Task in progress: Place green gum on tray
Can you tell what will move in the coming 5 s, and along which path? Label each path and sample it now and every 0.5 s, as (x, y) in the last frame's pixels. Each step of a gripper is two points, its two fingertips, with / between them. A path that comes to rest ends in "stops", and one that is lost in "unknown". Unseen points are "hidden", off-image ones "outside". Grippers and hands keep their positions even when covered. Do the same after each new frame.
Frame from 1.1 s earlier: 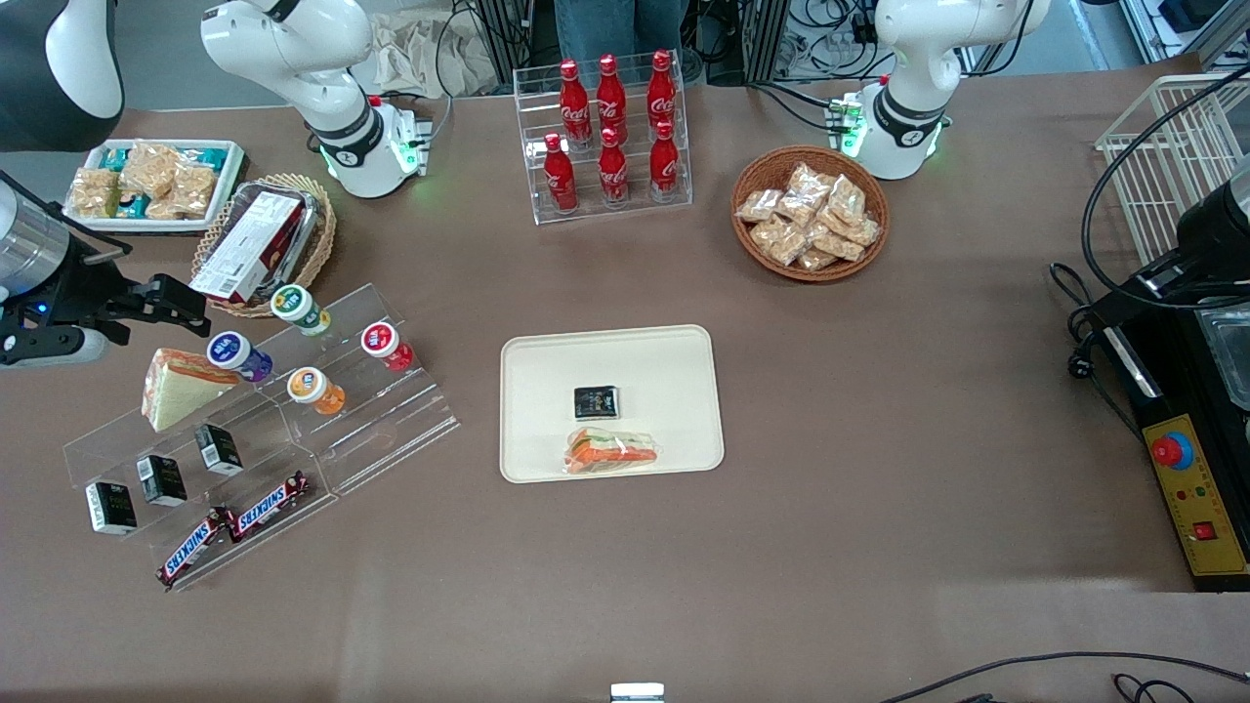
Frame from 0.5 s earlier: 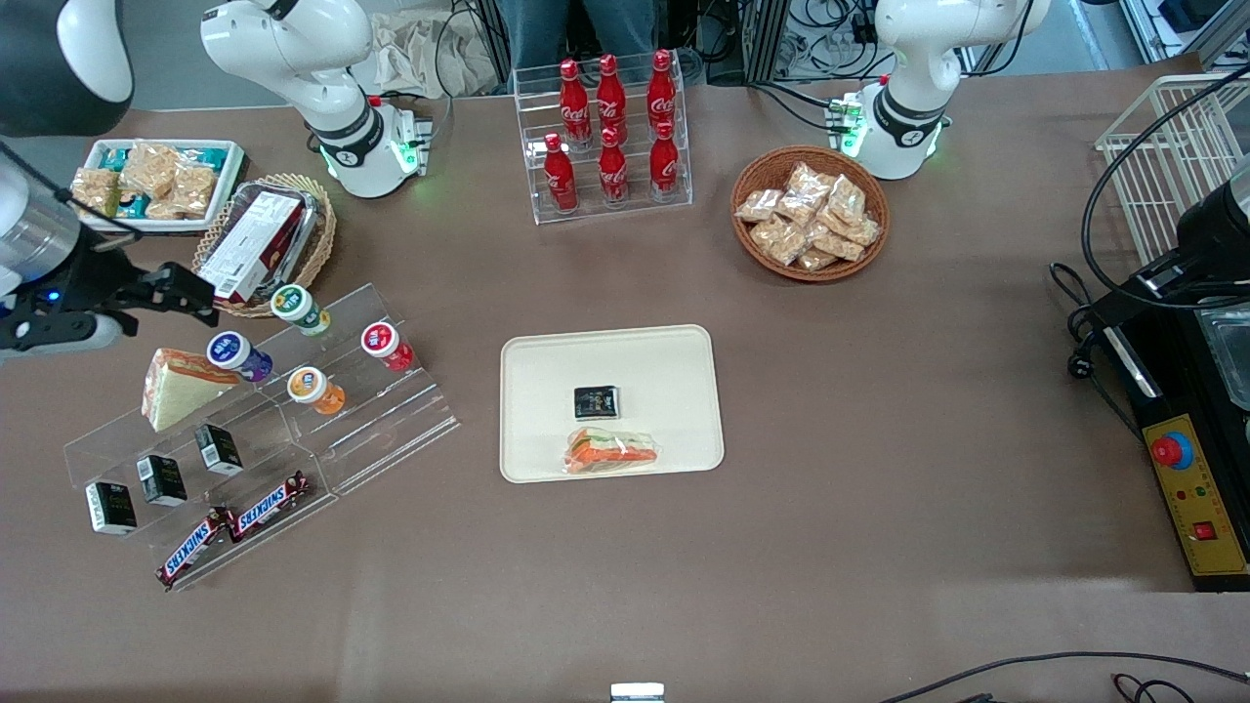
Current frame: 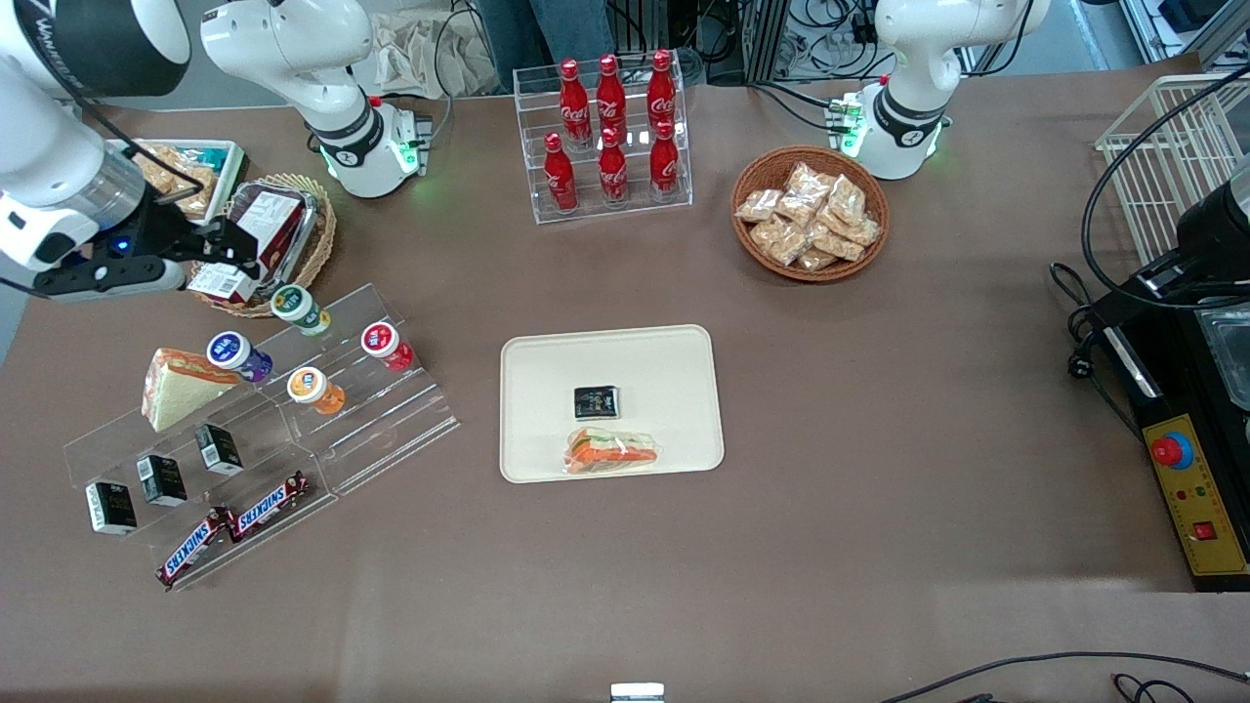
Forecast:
green-lidded gum bottle: (299, 309) (299, 309) (299, 309) (299, 309) (299, 309) (297, 311) (294, 316) (334, 314) (399, 306) (456, 329) (502, 353)
gripper: (191, 284)/(258, 273) (230, 288)/(291, 278) (248, 295)/(306, 286) (261, 301)/(317, 292) (266, 308)/(321, 299) (279, 308)/(314, 302) (275, 312)/(310, 306) (297, 304)/(334, 297) (375, 289)/(412, 288) (434, 319)/(469, 322) (488, 342)/(520, 345)

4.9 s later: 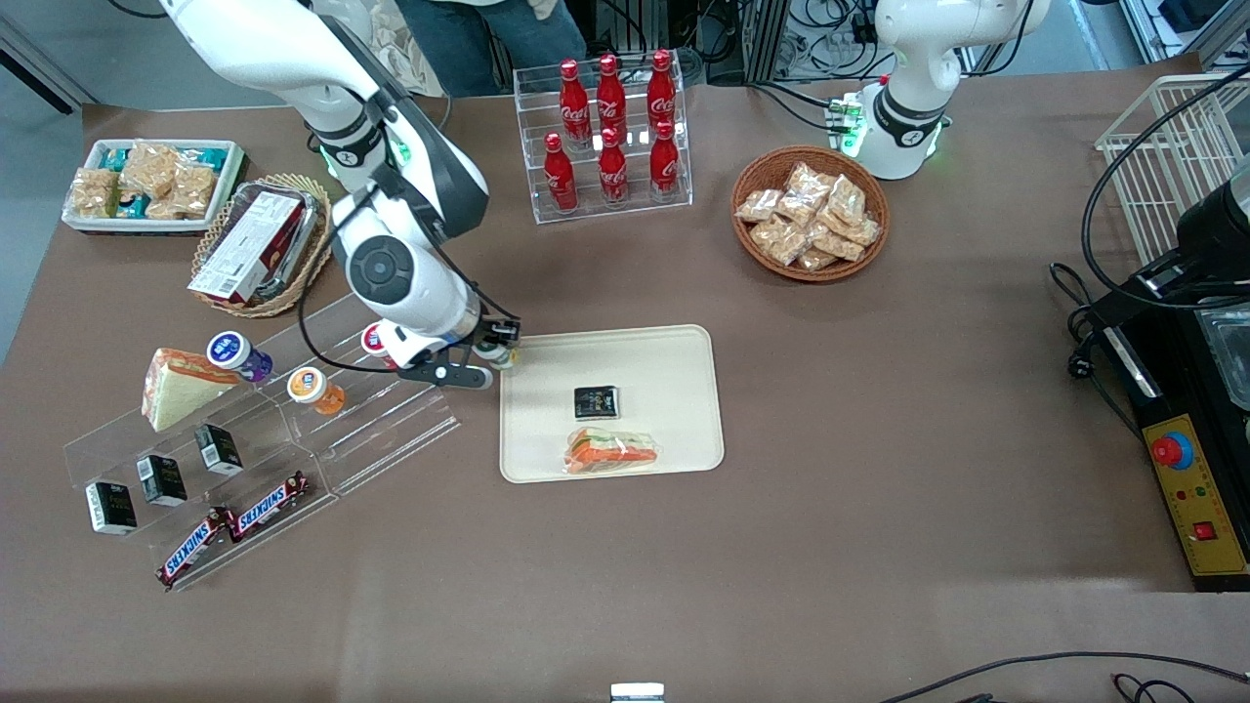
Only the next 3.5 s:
green-lidded gum bottle: (498, 353) (516, 354) (526, 360) stops
gripper: (479, 340)/(512, 343) (502, 345)/(533, 349) (511, 353)/(541, 358) (512, 356)/(542, 360) (501, 358)/(549, 364) (443, 371)/(498, 373) (285, 373)/(349, 369) (176, 349)/(244, 345)

